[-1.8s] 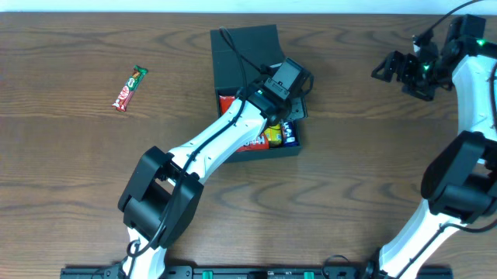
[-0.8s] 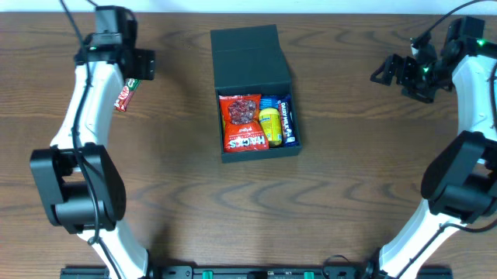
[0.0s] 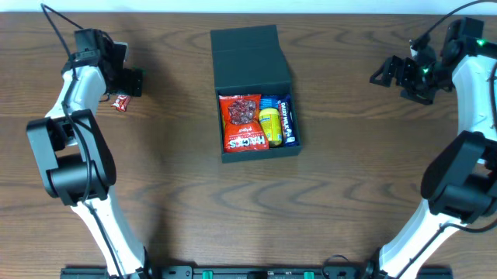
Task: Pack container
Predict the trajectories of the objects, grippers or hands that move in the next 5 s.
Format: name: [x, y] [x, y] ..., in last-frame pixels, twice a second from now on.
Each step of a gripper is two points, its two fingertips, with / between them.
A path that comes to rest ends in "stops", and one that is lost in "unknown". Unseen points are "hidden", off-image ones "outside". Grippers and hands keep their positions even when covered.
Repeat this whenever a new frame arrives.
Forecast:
red and green KitKat bar: [130, 88] [130, 89] [129, 89] [140, 87] [210, 77] [259, 93] [277, 110] [279, 116] [277, 120] stops
robot's left gripper: [107, 79]/[138, 86] [113, 83]/[139, 88] [119, 86]/[131, 89] [124, 88]/[130, 89] [177, 50]/[183, 50] [271, 96]/[277, 96] [275, 107]/[280, 107] [263, 110]/[293, 108] [264, 77]/[269, 77] [183, 41]/[183, 41] [193, 61]/[193, 61]
robot's right gripper: [372, 79]/[400, 93] [372, 79]/[400, 93] [372, 79]/[400, 93] [372, 79]/[400, 92] [380, 76]/[409, 90] [388, 76]/[417, 91] [388, 77]/[417, 91] [388, 78]/[417, 93] [388, 73]/[410, 85] [357, 62]/[357, 62] [300, 57]/[300, 57]

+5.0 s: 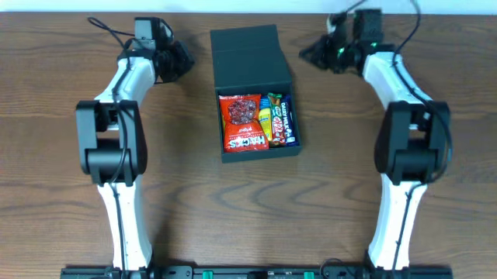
dark green box with hinged lid: [255, 94] [256, 94] [257, 94] [256, 91] [256, 85] [257, 79] [257, 79] [257, 82] [259, 90] [259, 122] [259, 122]
robot's left gripper: [193, 61]/[193, 61] [216, 68]/[216, 68] [217, 69]/[217, 68] [217, 66]/[217, 66] [216, 40]/[217, 40] [222, 20]/[222, 20] [220, 28]/[220, 28] [219, 43]/[220, 43] [220, 59]/[221, 59] [215, 58]/[216, 59] [200, 53]/[201, 53]
robot's right gripper: [300, 57]/[300, 57] [298, 65]/[298, 65] [296, 68]/[296, 68] [289, 65]/[289, 65] [285, 45]/[285, 45] [290, 34]/[290, 34] [291, 32]/[291, 32] [291, 32]/[291, 32] [300, 30]/[300, 30] [318, 26]/[318, 26] [303, 28]/[303, 28]

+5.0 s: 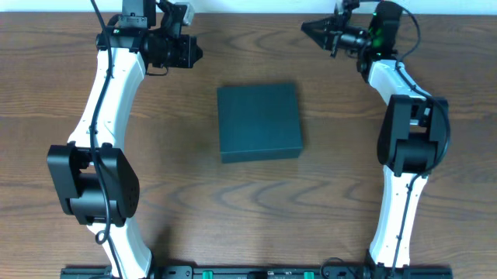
robot's left gripper: [200, 53]/[201, 53] [222, 67]/[222, 68] [203, 76]/[204, 77] [175, 113]/[176, 114] [176, 169]/[181, 172] [162, 163]/[200, 175] [152, 159]/[192, 172] [118, 177]/[159, 176] [117, 183]/[157, 180] stops
robot's right gripper: [303, 28]/[303, 28] [330, 20]/[330, 20] [348, 19]/[348, 19] [350, 59]/[350, 59] [328, 161]/[332, 161] [314, 163]/[345, 163] stops

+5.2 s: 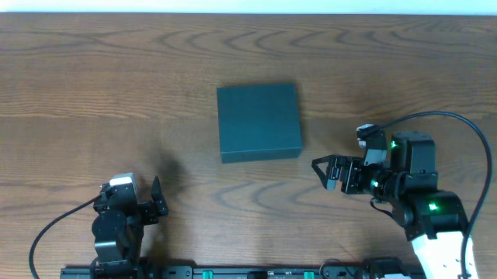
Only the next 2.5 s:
robot's right gripper: [314, 163]/[345, 164] [326, 172]/[362, 167] [323, 177]/[360, 169] stops

